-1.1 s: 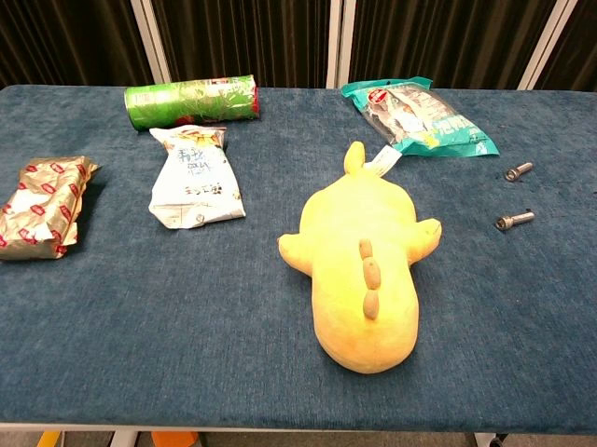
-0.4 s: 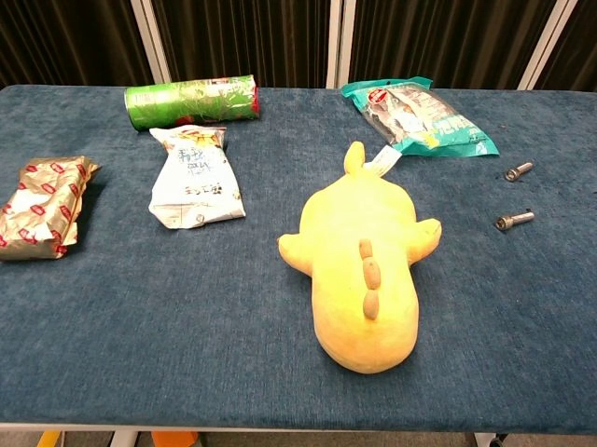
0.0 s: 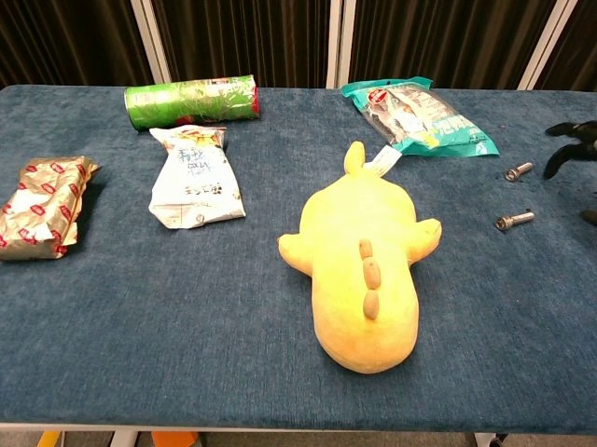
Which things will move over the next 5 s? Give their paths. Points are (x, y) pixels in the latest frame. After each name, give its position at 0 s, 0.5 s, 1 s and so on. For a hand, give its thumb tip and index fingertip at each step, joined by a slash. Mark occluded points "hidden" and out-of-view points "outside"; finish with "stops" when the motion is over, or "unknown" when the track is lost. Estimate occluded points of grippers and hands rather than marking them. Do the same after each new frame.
silver socket head bolt: (514, 221) (514, 221) (514, 221) (516, 222) (519, 219) (525, 206) stops
five-fingered robot hand: (582, 214)/(547, 176) (538, 221)/(510, 196) (531, 226)/(511, 210) (534, 225)/(520, 214) (535, 215)/(523, 208) (539, 198)/(528, 192) (542, 198)/(531, 192) (547, 206)/(506, 158) (595, 177)/(574, 93) (576, 179)/(549, 135) (547, 180)/(521, 151)

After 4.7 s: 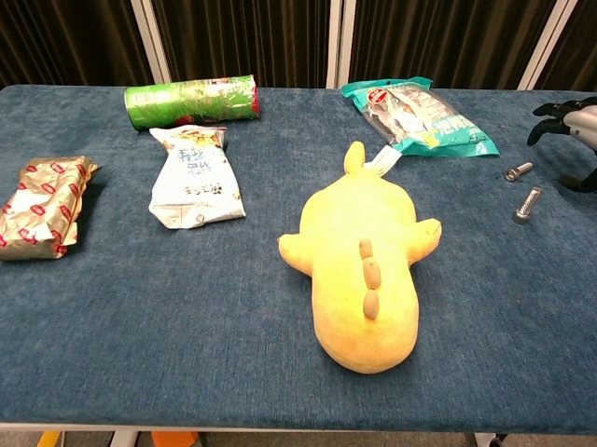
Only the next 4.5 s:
silver socket head bolt: (519, 171) (519, 171) (519, 172) (520, 174) (526, 179) (529, 170) (530, 165) stops
five-fingered robot hand: (562, 180)/(530, 142) (537, 180)/(515, 156) (538, 181)/(519, 161) (539, 181)/(523, 167) (538, 179)/(528, 172) (543, 166)/(535, 161) (544, 158)/(535, 152) (543, 157)/(534, 152) (545, 163)/(523, 141) (558, 160)/(526, 101)

